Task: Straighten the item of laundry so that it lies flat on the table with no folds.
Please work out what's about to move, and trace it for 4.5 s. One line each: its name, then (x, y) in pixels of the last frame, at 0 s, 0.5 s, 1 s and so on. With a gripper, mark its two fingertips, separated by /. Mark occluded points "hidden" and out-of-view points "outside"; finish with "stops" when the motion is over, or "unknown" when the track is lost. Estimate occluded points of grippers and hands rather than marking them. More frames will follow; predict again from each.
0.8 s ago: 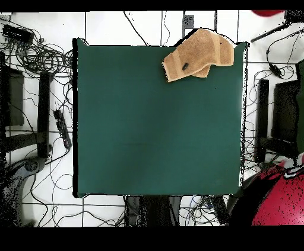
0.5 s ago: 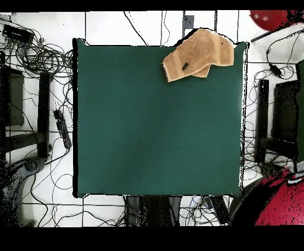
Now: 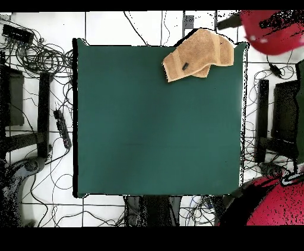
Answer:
gripper: (269, 19)/(269, 19) (212, 18)/(212, 18) (209, 19)/(209, 19) (233, 31)/(233, 31) (247, 51)/(247, 51) (259, 62)/(259, 62) (260, 63)/(260, 63) (256, 63)/(256, 63) (247, 67)/(247, 67) (224, 66)/(224, 66)

